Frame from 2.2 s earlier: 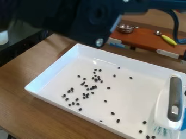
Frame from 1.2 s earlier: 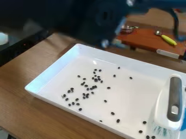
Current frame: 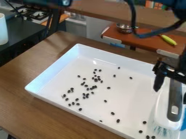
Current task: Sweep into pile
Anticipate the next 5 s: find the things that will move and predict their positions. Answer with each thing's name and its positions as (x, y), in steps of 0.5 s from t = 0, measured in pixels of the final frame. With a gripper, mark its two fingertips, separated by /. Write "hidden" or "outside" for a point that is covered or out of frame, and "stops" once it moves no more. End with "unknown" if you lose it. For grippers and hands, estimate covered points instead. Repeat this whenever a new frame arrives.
white scrub brush with gray handle: (169, 106) (164, 105) (159, 105) (159, 105) (159, 105) (157, 104) (150, 102) (123, 96) (97, 90) (82, 83) (75, 75)
black beans: (93, 92) (93, 92) (93, 92) (93, 92) (93, 92) (93, 92) (93, 92) (91, 92) (90, 92) stops
black robot gripper: (156, 91)/(185, 103) (153, 97)/(178, 107) (152, 100)/(172, 107) (152, 100)/(171, 107) (151, 100)/(170, 107) (149, 100)/(168, 107) (140, 99)/(158, 106) (113, 91)/(130, 98) (86, 83)/(101, 90) (70, 76)/(84, 82) (60, 68)/(76, 73)

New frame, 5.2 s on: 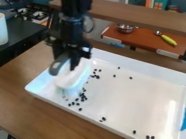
white scrub brush with gray handle: (73, 72) (114, 87) (155, 102) (162, 111) (169, 119) (149, 115) (113, 103) (80, 90) (74, 79) (108, 74) (137, 80)
black beans: (89, 91) (89, 91) (89, 91) (89, 91) (89, 91) (87, 91) (85, 90) (75, 88) (64, 86) (62, 86) (62, 86)
white rectangular tray: (115, 91) (115, 91) (115, 91) (115, 91) (115, 91) (115, 91) (115, 91) (115, 92) (113, 93) (112, 95) (112, 95)
black robot gripper: (57, 64)/(72, 70) (101, 80)/(118, 87) (145, 96)/(164, 103) (152, 105)/(172, 112) (160, 113)/(180, 121) (140, 109)/(159, 117) (101, 97)/(117, 103) (67, 85)/(80, 91) (58, 74)/(72, 79) (90, 68)/(106, 72) (122, 77)/(138, 80)

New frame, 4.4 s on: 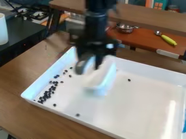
white scrub brush with gray handle: (98, 72) (137, 80) (138, 82) (135, 79) (121, 74) (102, 71) (85, 69) (77, 76) (80, 81) (102, 82) (123, 83)
black beans: (62, 86) (62, 86) (62, 86) (62, 87) (61, 87) (59, 86) (57, 86) (54, 88) (52, 90) (51, 91) (50, 92)
black robot gripper: (81, 66)/(96, 69) (121, 76)/(137, 79) (125, 78)/(141, 81) (124, 75)/(140, 77) (110, 71)/(125, 72) (92, 67)/(107, 67) (75, 67)/(89, 63) (65, 74)/(80, 70) (68, 78)/(83, 74) (87, 79)/(105, 76) (107, 80)/(126, 78)

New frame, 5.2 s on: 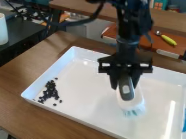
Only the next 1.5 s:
white scrub brush with gray handle: (130, 93) (122, 110) (109, 107) (91, 101)
black robot gripper: (114, 89)/(134, 88) (107, 104)/(125, 108) (92, 101)/(109, 106) (68, 95)/(82, 101)

